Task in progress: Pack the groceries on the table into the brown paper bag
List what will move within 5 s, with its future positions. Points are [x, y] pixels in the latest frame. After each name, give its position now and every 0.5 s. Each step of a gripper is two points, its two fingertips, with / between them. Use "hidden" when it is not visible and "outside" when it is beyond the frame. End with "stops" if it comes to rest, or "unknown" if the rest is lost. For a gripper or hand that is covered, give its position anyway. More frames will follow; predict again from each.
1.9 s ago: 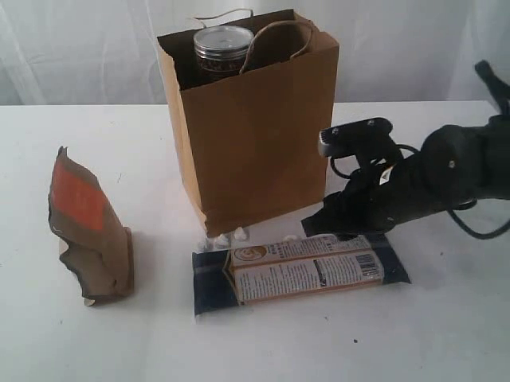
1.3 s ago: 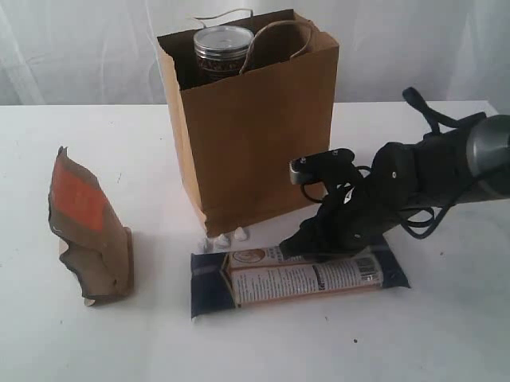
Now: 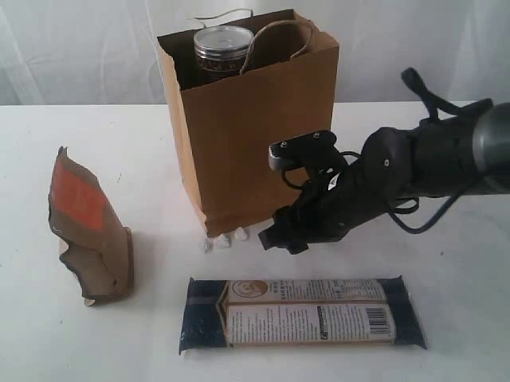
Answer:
robot's right gripper: [276, 240]/[311, 225] [274, 258]/[306, 242] [282, 250]/[296, 243] [287, 223]/[290, 222] [304, 169]/[307, 167] [357, 57]/[360, 55] outside [280, 26]/[302, 15] outside [425, 30]/[477, 8] [365, 216]/[399, 190]

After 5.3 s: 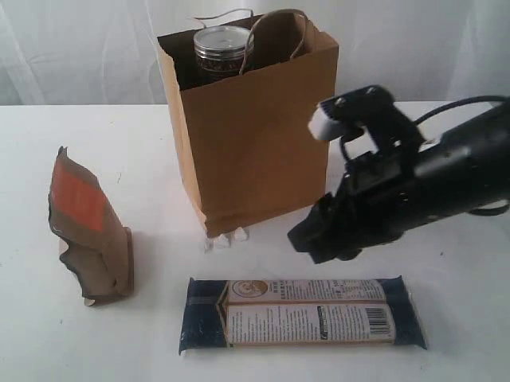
small white candy: [241, 234] hidden hidden hidden hidden hidden hidden hidden hidden hidden [280, 6]
robot's right gripper: [294, 243]/[321, 222] [238, 244]/[268, 222] [229, 242]/[259, 224] [229, 246]/[257, 230] [228, 240]/[255, 225] [235, 237]/[249, 230] [244, 261]/[249, 259] [301, 191]/[305, 189] [353, 8]/[358, 7] outside outside

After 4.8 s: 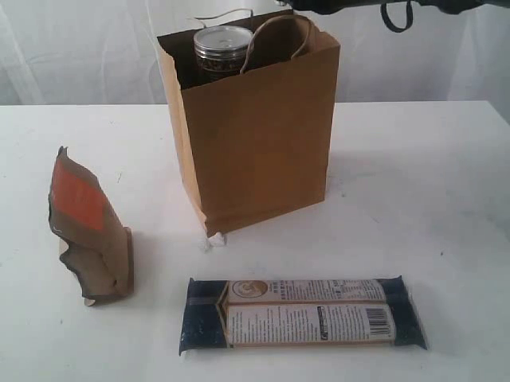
robot's right gripper: outside outside outside [409, 38]/[458, 30] [310, 237]/[345, 221] [216, 262]/[248, 241] [202, 251]/[231, 231] [211, 254]/[238, 234] [211, 245]/[218, 240] [235, 252]/[240, 249] [308, 116]/[313, 113]

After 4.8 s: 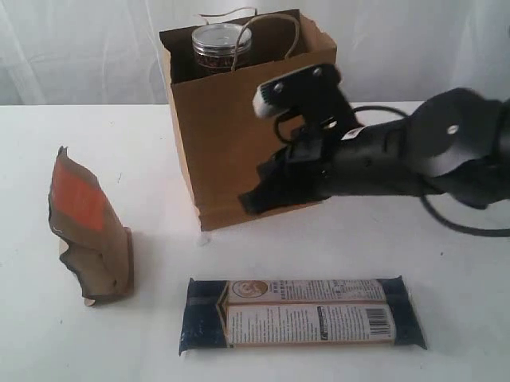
robot's right gripper: [265, 174]/[269, 171] outside outside [264, 17]/[282, 11] outside outside [355, 182]/[391, 166] [248, 248]/[292, 225] [181, 233]/[227, 225] [176, 248]/[220, 244] [178, 243]/[214, 240]

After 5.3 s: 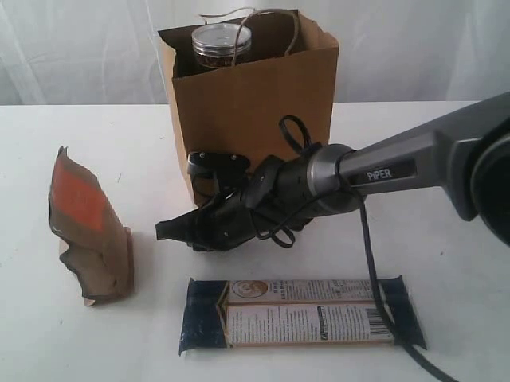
small white candy: hidden hidden hidden [311, 102] hidden [290, 33] hidden hidden hidden hidden hidden
robot's right gripper: [188, 247]/[203, 246] [197, 260]/[203, 259] [238, 256]/[243, 254] [336, 78]/[342, 77] [325, 7]/[331, 6] [276, 24]/[308, 20] outside [393, 27]/[444, 8] [314, 235]/[341, 184] outside/[231, 304] [220, 367]/[220, 289]

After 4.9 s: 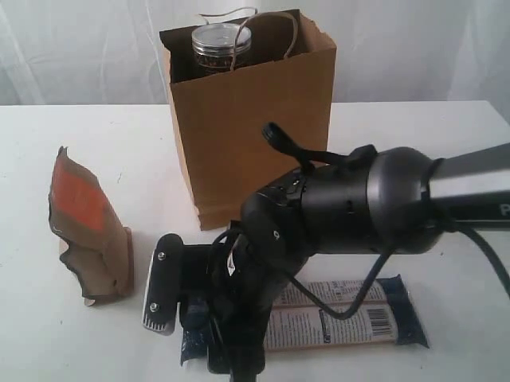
blue and white pasta packet: [303, 318] [303, 318] [303, 319] [304, 320] [304, 320] [306, 322] [309, 325] [310, 324] [308, 322] [292, 293] [277, 256]
robot's right gripper: [217, 364]/[218, 290] [224, 368]/[219, 281] [221, 369]/[218, 283] outside/[226, 305] outside/[228, 306] outside/[240, 306] outside/[246, 306] [239, 380]/[246, 309] [238, 354]/[248, 315] [228, 262]/[248, 235] [293, 180]/[318, 155]

